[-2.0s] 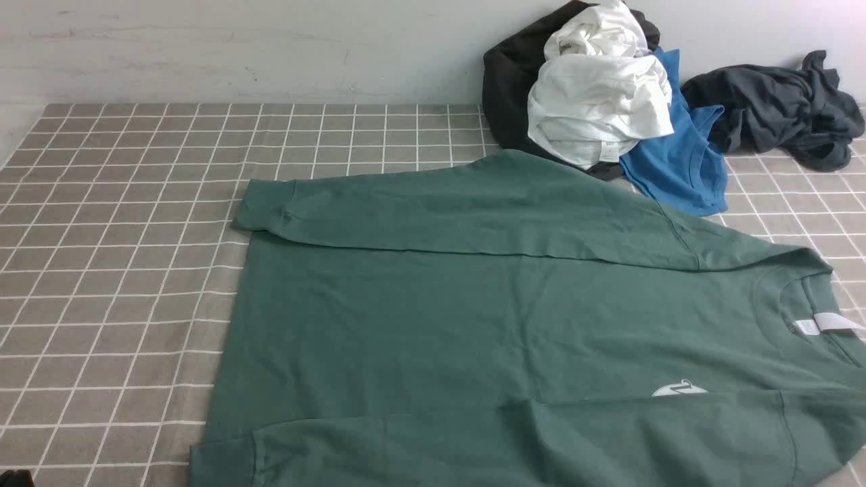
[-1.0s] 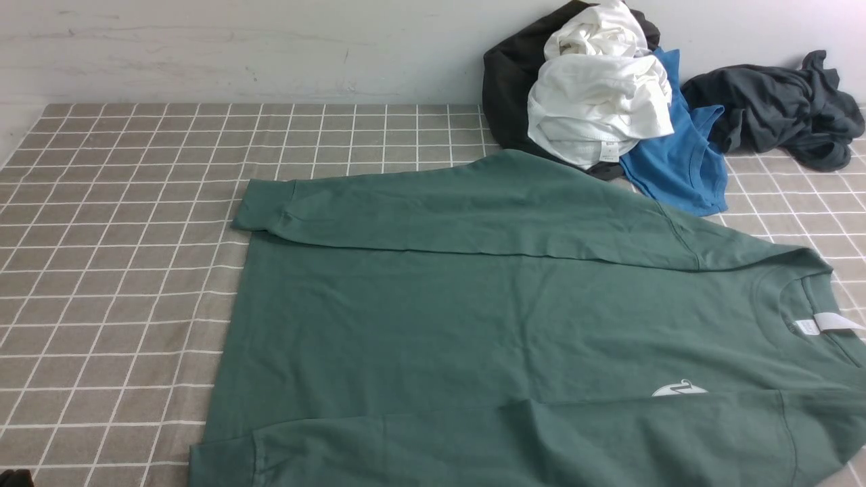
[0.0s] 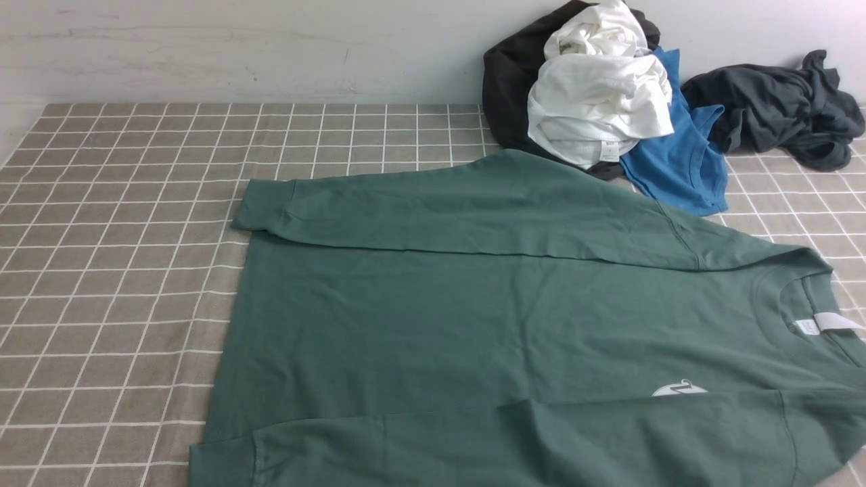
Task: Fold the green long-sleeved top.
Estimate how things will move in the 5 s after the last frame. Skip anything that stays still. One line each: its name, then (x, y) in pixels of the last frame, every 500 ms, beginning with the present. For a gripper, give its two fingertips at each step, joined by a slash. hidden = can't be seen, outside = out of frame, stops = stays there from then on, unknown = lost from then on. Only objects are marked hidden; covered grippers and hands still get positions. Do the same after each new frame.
robot's left gripper: outside (81, 275)/(81, 275) (205, 462)/(239, 472) (193, 463)/(225, 468) (224, 352)/(227, 352) (223, 272)/(230, 273) (235, 202)/(267, 195) (259, 204)/(259, 204) (227, 223)/(258, 225) (255, 228)/(257, 228) (224, 207)/(227, 208)
robot's right gripper: outside outside (727, 371)/(727, 371) (711, 374)/(712, 373) stops

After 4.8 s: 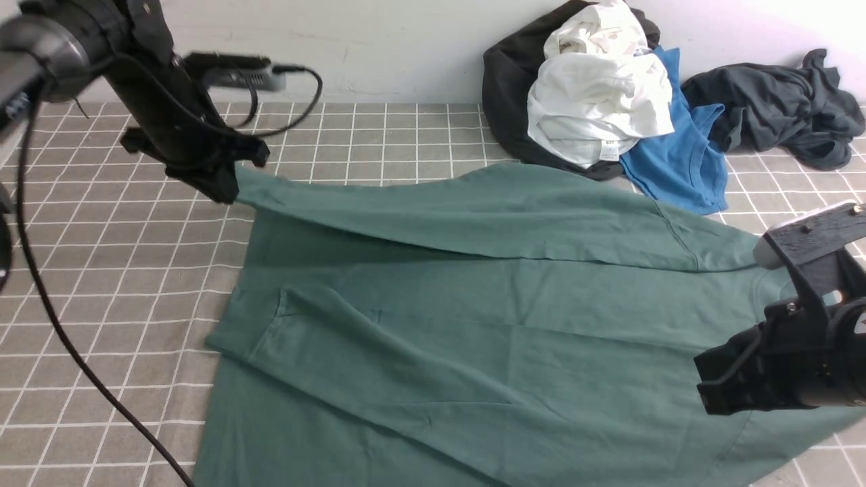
robot's left gripper: (232, 195)/(234, 196) (201, 348)/(203, 348) (181, 382)/(208, 388) (211, 449)/(243, 470) (216, 430)/(225, 436) (211, 428)/(220, 434) (207, 438)/(216, 445) (205, 448)/(214, 454) (206, 449)/(215, 455) outside outside
robot's right gripper: (709, 366)/(709, 366) (707, 377)/(708, 377) (706, 382)/(706, 381) (704, 307)/(726, 302) (665, 270)/(703, 263) (700, 274)/(701, 274) (711, 269)/(715, 268) (687, 302)/(713, 298) (721, 277)/(722, 277) (661, 220)/(688, 218) (586, 192)/(615, 178)

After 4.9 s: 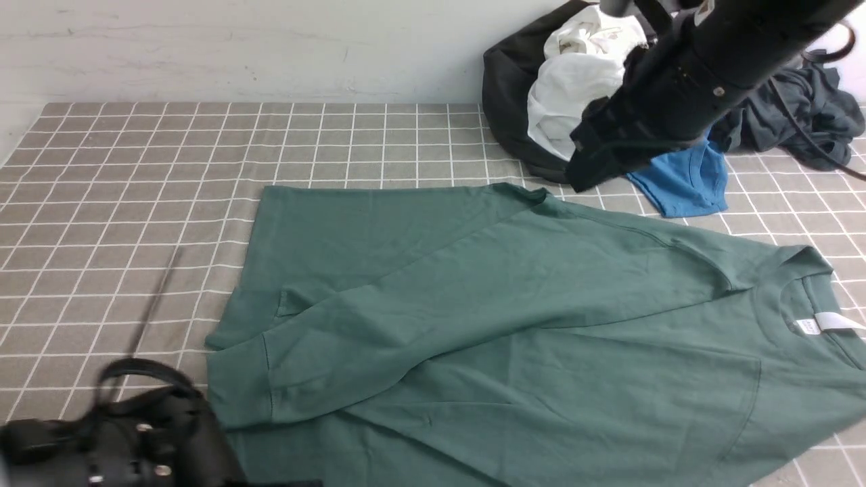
green long-sleeved top: (516, 345) (516, 345) (514, 345) (510, 344) (497, 329) (480, 289) (501, 277) (511, 275) stops
robot's left gripper: outside outside outside (175, 480)/(175, 480) outside (176, 274)/(178, 275) (218, 174)/(219, 175) (240, 202)/(262, 213) (294, 249)/(301, 257) (302, 190)/(302, 190) (281, 240)/(297, 251)
robot's right gripper: (577, 181)/(606, 168) (660, 173)/(684, 152) (759, 469)/(770, 430) outside/(772, 437) (798, 387)/(799, 385) (769, 273)/(770, 271) (704, 227)/(706, 226) (695, 217)/(719, 206) (570, 239)/(574, 236) (537, 265)/(540, 261) (538, 286)/(540, 282)

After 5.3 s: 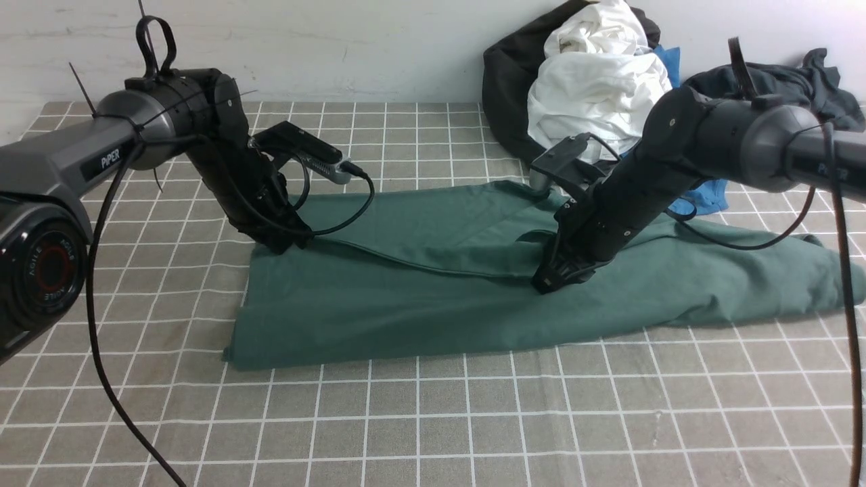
green long-sleeved top: (511, 275) (501, 260) (498, 260) (498, 260) (498, 260) (518, 258) (616, 248) (541, 253) (516, 265) stops
robot's left gripper: (288, 243)/(289, 243) (274, 176)/(274, 176) (253, 171)/(276, 181) (201, 50)/(209, 52) (146, 80)/(146, 80) (131, 247)/(131, 247) (111, 306)/(111, 306) (132, 304)/(132, 304) (127, 300)/(127, 300) (78, 264)/(78, 264) outside
robot's right gripper: (538, 286)/(541, 283) (556, 266)/(559, 262) (531, 253)/(534, 250) (589, 138)/(600, 133) (792, 270)/(839, 274) (776, 270)/(792, 273) outside (491, 134)/(495, 134) (389, 169)/(419, 163) (409, 285)/(419, 283) (402, 148)/(402, 147)

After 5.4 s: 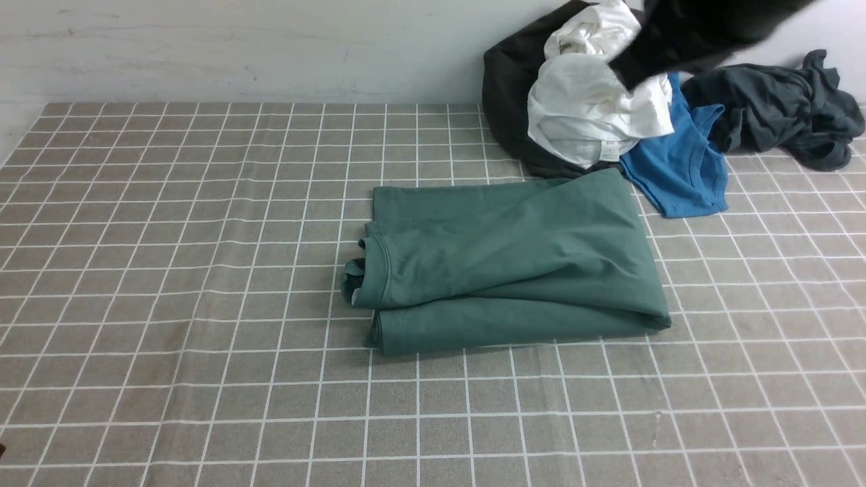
robot's right gripper: (649, 71)/(650, 71) (745, 264)/(746, 264) (734, 384)/(735, 384) outside outside outside outside stops

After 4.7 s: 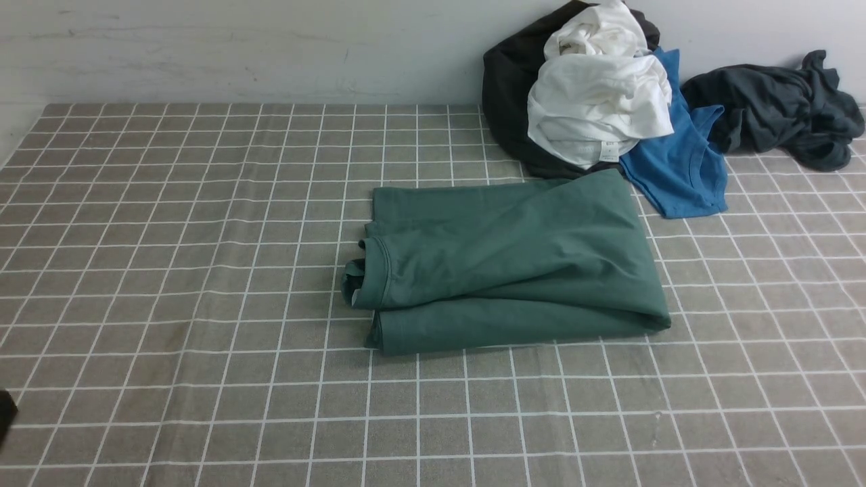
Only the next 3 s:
robot's left gripper: (5, 407)/(5, 407) outside outside outside outside outside outside

